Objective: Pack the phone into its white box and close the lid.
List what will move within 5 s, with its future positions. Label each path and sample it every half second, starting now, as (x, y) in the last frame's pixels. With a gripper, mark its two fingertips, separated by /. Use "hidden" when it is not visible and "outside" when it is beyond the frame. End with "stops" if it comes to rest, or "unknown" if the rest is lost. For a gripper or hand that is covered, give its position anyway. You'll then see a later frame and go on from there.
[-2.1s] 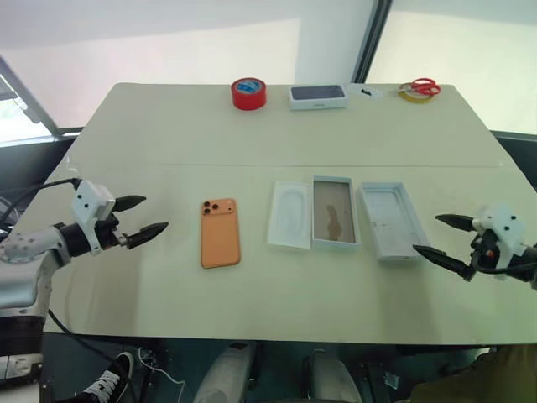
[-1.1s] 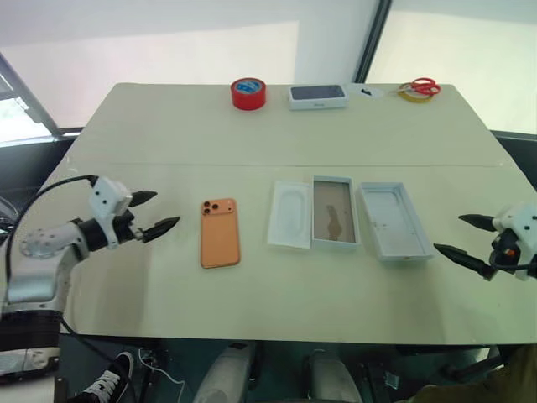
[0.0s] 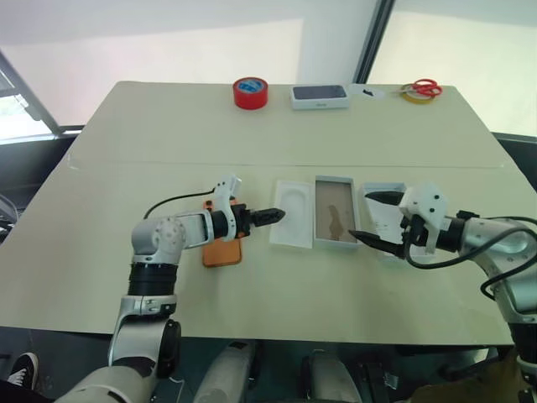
white insert tray: (292, 214) (291, 208) (289, 201) (285, 189) (285, 185) (295, 199) (305, 213) (313, 222) (312, 222) (309, 222) (299, 223)
white box base with brown interior: (336, 212) (339, 212) (343, 212) (337, 215) (308, 224) (308, 224) (309, 225) (308, 226) (306, 226) (305, 226) (299, 226)
left gripper: (285, 212)/(280, 217) (284, 209)/(279, 214) (277, 205)/(275, 209) (271, 197)/(269, 199) (271, 194)/(269, 196) (281, 205)/(279, 207) (292, 217)/(290, 218) (296, 217)/(289, 222) (256, 206)/(256, 211) (218, 202)/(226, 215) (215, 204)/(224, 217)
right gripper: (364, 196)/(348, 231) (353, 207)/(341, 236) (338, 221)/(332, 243) (325, 241)/(324, 247) (304, 249)/(301, 255) (328, 232)/(322, 244) (351, 214)/(344, 233) (358, 204)/(351, 222) (326, 208)/(326, 211) (299, 220)/(299, 222) (285, 230)/(285, 233)

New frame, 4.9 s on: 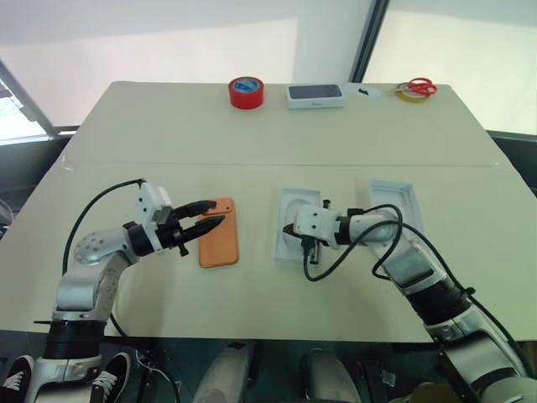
orange phone: (219, 233) (219, 233) (213, 233) (210, 234) (212, 234) (213, 234) (212, 233) (212, 231) (212, 222) (212, 206) (218, 203)
left gripper: (216, 203)/(225, 217) (211, 206)/(220, 219) (199, 218)/(202, 226) (193, 228)/(189, 231) (200, 228)/(193, 233) (207, 230)/(198, 236) (213, 235)/(206, 239) (220, 239)/(215, 243) (224, 234)/(220, 237) (225, 219)/(222, 222) (231, 217)/(228, 220)
right gripper: (283, 228)/(283, 231) (295, 239)/(295, 241) (266, 225)/(266, 228) (232, 214)/(232, 217) (232, 220)/(232, 222) (239, 222)/(239, 225) (235, 224)/(235, 227) (230, 226)/(230, 228) (243, 230)/(244, 241) (278, 238)/(280, 271) (289, 249)/(289, 269)

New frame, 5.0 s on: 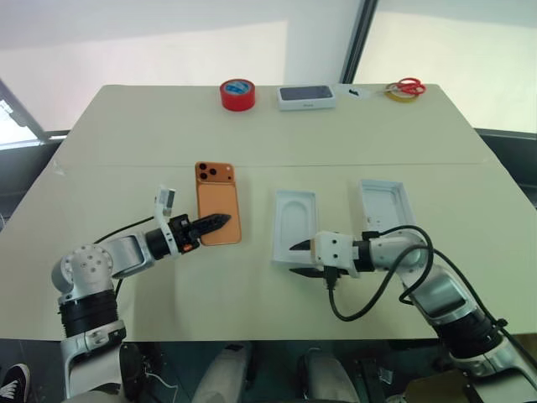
orange phone: (218, 203) (220, 203) (222, 204) (233, 202) (262, 218) (274, 221) (276, 225) (280, 227) (282, 229) (295, 227) (325, 223)
white insert tray: (295, 225) (294, 224) (288, 225) (278, 229) (280, 229) (282, 229) (281, 229) (282, 229) (282, 229) (295, 227) (326, 223)
white box base with brown interior: (295, 228) (294, 227) (288, 227) (278, 231) (280, 232) (282, 232) (282, 232) (282, 232) (282, 232) (295, 230) (327, 225)
white box lid with orange phone picture: (390, 219) (390, 219) (390, 219) (392, 219) (394, 221) (397, 222) (396, 222) (397, 222) (397, 222) (401, 221) (406, 223)
left gripper: (231, 217)/(228, 220) (233, 217)/(230, 220) (235, 217)/(232, 220) (245, 216)/(243, 219) (272, 231)/(270, 233) (292, 221)/(279, 233) (282, 221)/(270, 231) (271, 219)/(262, 226) (249, 217)/(245, 221) (265, 234)/(264, 236) (303, 231)/(302, 233)
right gripper: (289, 249)/(289, 269) (289, 255)/(288, 265) (282, 261)/(282, 265) (272, 242)/(271, 279) (325, 217)/(320, 254) (329, 207)/(321, 243) (326, 206)/(319, 239) (324, 208)/(318, 234) (321, 216)/(319, 226) (325, 226)/(325, 228) (348, 223)/(348, 225)

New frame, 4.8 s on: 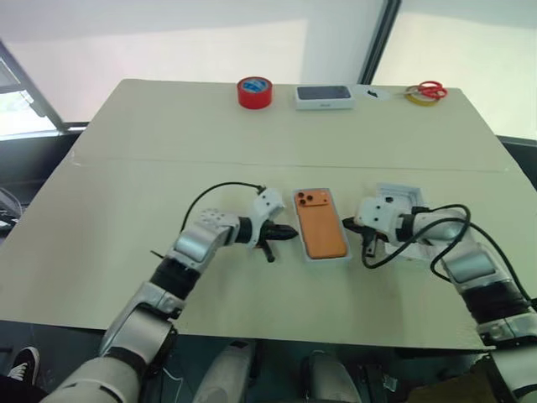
orange phone: (320, 223) (336, 222) (335, 222) (329, 221) (330, 220) (330, 220) (327, 220) stops
white insert tray: (321, 223) (337, 222) (335, 222) (329, 221) (330, 220) (330, 220) (327, 220) (325, 219) stops
white box base with brown interior: (321, 226) (337, 224) (335, 224) (329, 223) (330, 224) (330, 224) (327, 223) (325, 222) stops
white box lid with orange phone picture: (405, 222) (406, 223) (406, 223) (408, 222) (413, 223) (415, 223) (412, 222) (407, 220) (398, 195) (313, 150) (284, 207)
left gripper: (298, 233)/(297, 235) (312, 228)/(311, 230) (307, 227)/(307, 229) (275, 209)/(282, 223) (246, 198)/(255, 227) (240, 203)/(245, 239) (243, 205)/(246, 242) (246, 204)/(250, 242) (248, 207)/(251, 223) (258, 197)/(258, 200) (270, 208)/(270, 211)
right gripper: (342, 221)/(342, 223) (360, 227)/(360, 229) (361, 228)/(361, 231) (374, 205)/(364, 221) (386, 199)/(366, 227) (386, 219)/(368, 234) (384, 225)/(373, 231) (383, 220)/(380, 226) (373, 198)/(372, 203) (300, 155)/(304, 159) (273, 208)/(277, 212)

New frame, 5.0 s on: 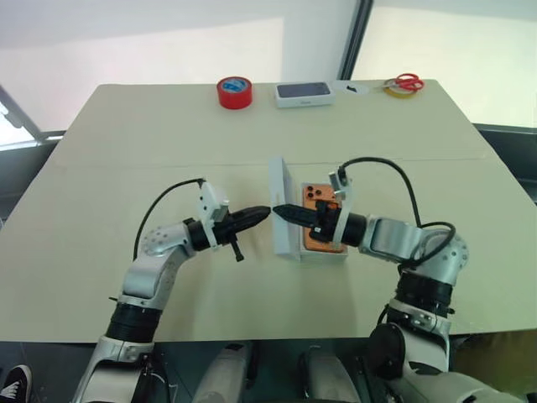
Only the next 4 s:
white box base with brown interior: (323, 222) (328, 222) (330, 223) (331, 223) (332, 223) (336, 224) stops
white box lid with orange phone picture: (284, 207) (297, 208) (312, 211) (316, 216) (320, 222) (333, 219) (337, 217) stops
left gripper: (270, 208)/(270, 211) (286, 211)/(286, 214) (305, 214)/(305, 217) (300, 224)/(300, 227) (294, 234)/(294, 237) (307, 221)/(307, 223) (313, 206)/(313, 209) (315, 209)/(315, 212) (305, 217)/(312, 226)
right gripper: (273, 208)/(277, 212) (283, 201)/(289, 205) (304, 196)/(311, 200) (323, 198)/(328, 202) (343, 201)/(345, 203) (351, 199)/(353, 201) (359, 195)/(360, 198) (357, 204)/(358, 207) (358, 211)/(350, 220)

